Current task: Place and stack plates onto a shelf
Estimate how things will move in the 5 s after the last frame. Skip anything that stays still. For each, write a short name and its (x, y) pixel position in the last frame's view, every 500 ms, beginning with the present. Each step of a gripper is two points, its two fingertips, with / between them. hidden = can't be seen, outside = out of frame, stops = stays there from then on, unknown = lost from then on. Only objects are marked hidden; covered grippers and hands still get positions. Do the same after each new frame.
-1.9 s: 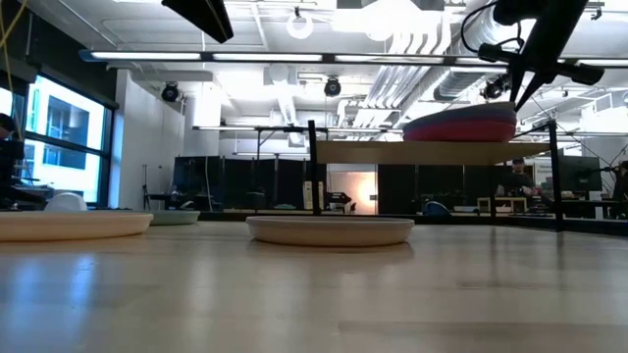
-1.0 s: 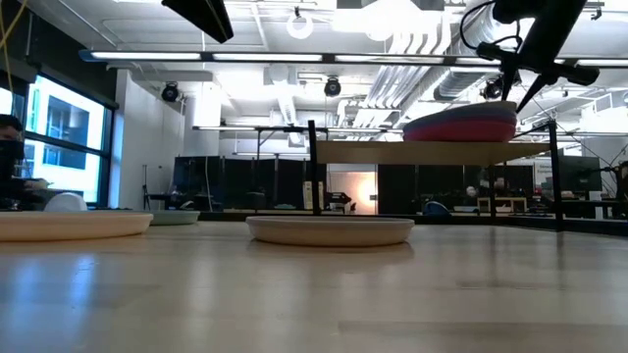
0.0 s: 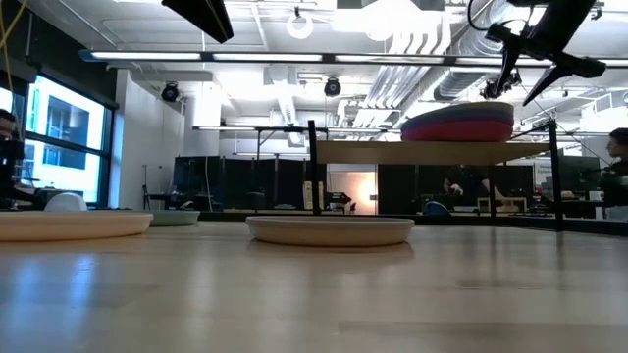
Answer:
robot's left gripper: (232, 37)/(226, 41) (232, 37)/(227, 41) (232, 37)/(226, 41) (233, 36)/(225, 42) (234, 36)/(225, 42) (234, 36)/(225, 42) (234, 36)/(225, 42) (234, 36)/(225, 42) (238, 33)/(227, 41) (244, 30)/(235, 35) (238, 30)/(231, 28)
robot's right gripper: (497, 95)/(520, 105) (476, 63)/(493, 80) (446, 46)/(460, 68) (420, 75)/(438, 93) (402, 89)/(421, 105) (411, 102)/(433, 115) (420, 109)/(442, 120) (423, 111)/(446, 122) (412, 79)/(434, 98) (415, 84)/(441, 105) (376, 132)/(406, 152)

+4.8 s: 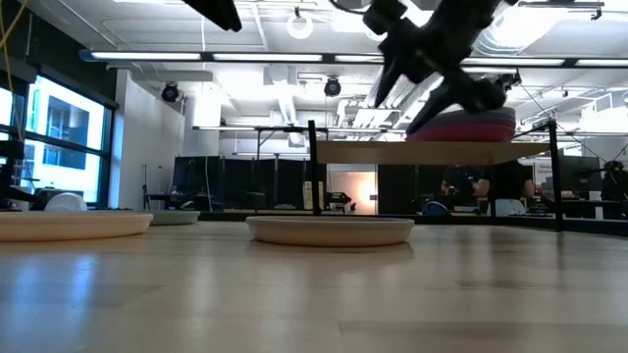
beige plate: (330, 230) (330, 230) (330, 230) (331, 230) (333, 230) (335, 230) (341, 226) (350, 185) (355, 105) (359, 68) (361, 93)
robot's left gripper: (240, 30)/(232, 29) (221, 41)/(213, 38) (188, 57)/(181, 55) stops
robot's right gripper: (379, 109)/(407, 131) (379, 167)/(410, 183) (389, 211)/(422, 221) (395, 223)/(423, 231) (399, 224)/(413, 228) (401, 233)/(410, 235) (419, 234)/(419, 234) (424, 184)/(424, 184) (422, 109)/(422, 109) (407, 85)/(407, 85) (409, 104)/(409, 104)

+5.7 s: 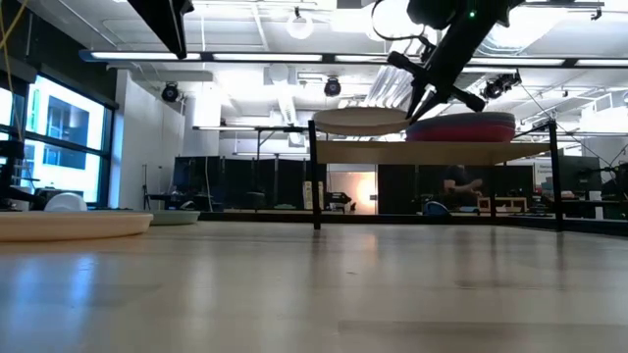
beige plate: (362, 122) (365, 124) (367, 125) (367, 131) (365, 137) stops
robot's left gripper: (185, 58)/(180, 54) (185, 58)/(180, 54) (185, 58)/(180, 54) (185, 58)/(180, 54) (185, 58)/(180, 54) (178, 58)/(179, 52) (172, 60)/(178, 52) (178, 73)/(187, 68) (170, 96)/(179, 95) (146, 141)/(157, 145) (127, 172)/(137, 179)
robot's right gripper: (406, 122)/(406, 122) (410, 125)/(410, 125) (411, 126)/(411, 126) (409, 125)/(414, 128) (390, 109)/(395, 114) (362, 30)/(364, 38) outside outside outside outside outside

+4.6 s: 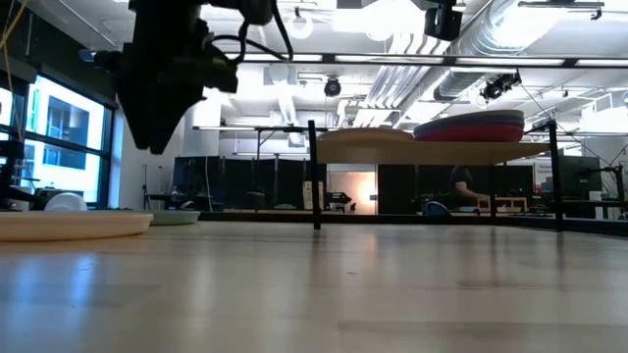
peach plate: (65, 226) (65, 226) (65, 226) (64, 226) (64, 226) (110, 189) (155, 153) (202, 122) (250, 94) (293, 71) (306, 69)
robot's left gripper: (143, 148)/(154, 152) (120, 177)/(129, 185) (85, 204)/(92, 214) (68, 230)/(75, 241) (72, 240)/(73, 240) (96, 213)/(96, 213) (134, 156)/(134, 156) (184, 118)/(184, 118) (231, 91)/(231, 91) (256, 76)/(255, 76) (264, 76)/(264, 76)
robot's right gripper: outside outside outside outside outside outside outside (377, 12)/(379, 21) (371, 13)/(373, 21) (372, 11)/(376, 21) (365, 59)/(371, 67)

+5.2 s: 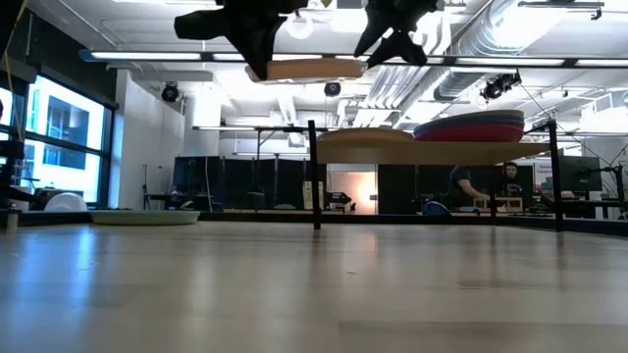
peach plate: (306, 71) (308, 70) (311, 72) (313, 74) (316, 76) (340, 91) (360, 107) (365, 124) stops
robot's left gripper: (266, 77)/(265, 77) (268, 77)/(268, 77) (271, 76)/(270, 77) (270, 78)/(262, 83) (250, 27)/(244, 30) outside outside (220, 5)/(219, 1) (220, 12)/(221, 10) stops
robot's right gripper: (356, 58)/(363, 67) (350, 73)/(356, 79) (356, 80)/(356, 80) (357, 82)/(357, 82) (360, 86)/(360, 86) (375, 94)/(375, 94) (395, 115)/(395, 115) (402, 127)/(402, 127) (399, 126)/(399, 126) (396, 125)/(396, 125) (401, 128)/(401, 129)

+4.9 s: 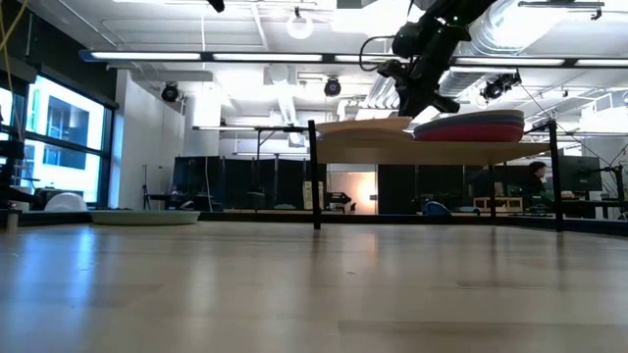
robot's left gripper: (222, 12)/(223, 11) (223, 11)/(223, 10) (223, 11)/(223, 10) (223, 11)/(223, 10) (223, 11)/(223, 10) (223, 12)/(223, 10) (223, 12)/(223, 10) (224, 11)/(225, 9) (234, 5)/(235, 1) stops
robot's right gripper: (399, 126)/(399, 126) (401, 129)/(401, 129) (403, 130)/(403, 130) (400, 128)/(404, 130) (392, 120)/(408, 130) (380, 84)/(392, 99) (395, 28)/(401, 55) (489, 43)/(480, 68) (599, 89)/(569, 114) outside/(626, 163) outside

